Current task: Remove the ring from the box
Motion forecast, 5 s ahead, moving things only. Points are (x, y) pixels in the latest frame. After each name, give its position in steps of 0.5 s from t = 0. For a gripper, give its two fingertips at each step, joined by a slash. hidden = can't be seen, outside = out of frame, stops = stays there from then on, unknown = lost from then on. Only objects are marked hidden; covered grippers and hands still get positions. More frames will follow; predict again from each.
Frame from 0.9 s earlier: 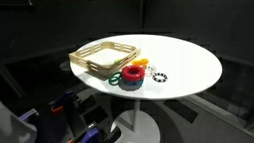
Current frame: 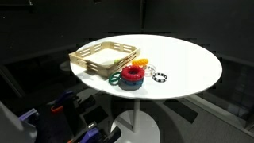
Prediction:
gripper: outside/(99, 4) (120, 6)/(105, 8) (119, 25)/(107, 22) (118, 40)/(107, 36) (118, 43)/(107, 38) (119, 46)/(109, 41) (119, 52)/(110, 46) (119, 58)/(110, 52) (118, 61)/(110, 55) (119, 61)/(114, 57) (118, 59)/(116, 58)

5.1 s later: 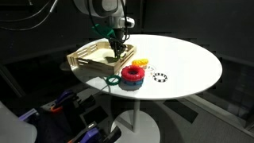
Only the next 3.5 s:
lime green ring: (118, 60) (121, 52) (128, 50) (135, 49) (136, 55) (134, 66) (131, 70) (131, 70)
gripper: (118, 59)/(116, 58) (119, 51)/(117, 50) (123, 46)/(121, 44) (133, 45)/(131, 44) (135, 55)/(133, 53) (134, 63)/(130, 60) (136, 60)/(127, 52) (130, 50)/(121, 42)

